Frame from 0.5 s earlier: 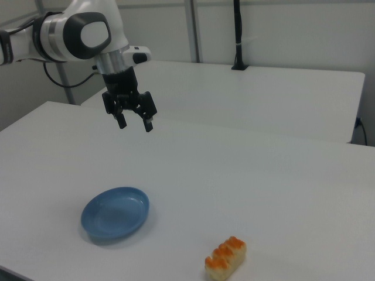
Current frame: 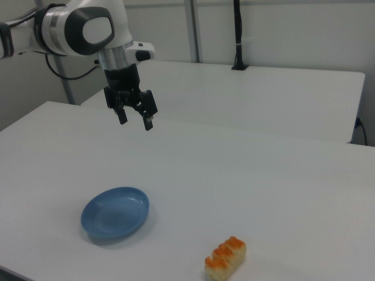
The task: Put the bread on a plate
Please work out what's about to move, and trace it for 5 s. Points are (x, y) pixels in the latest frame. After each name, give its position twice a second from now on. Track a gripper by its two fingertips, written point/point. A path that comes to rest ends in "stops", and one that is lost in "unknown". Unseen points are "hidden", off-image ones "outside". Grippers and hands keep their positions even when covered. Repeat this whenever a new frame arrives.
toasted bread roll: (226, 259) (226, 259) (226, 259) (226, 259) (224, 256) (212, 232) (200, 208) (167, 202) (133, 198) (111, 197) (109, 202)
gripper: (148, 129)/(125, 124) (154, 132)/(131, 126) (198, 172)/(174, 161) (223, 220)/(197, 208) (241, 254)/(214, 241) (239, 274)/(220, 264) (209, 225)/(204, 223) (136, 172)/(131, 171) (116, 188)/(110, 186) (115, 201)/(103, 198) (121, 176)/(101, 171)

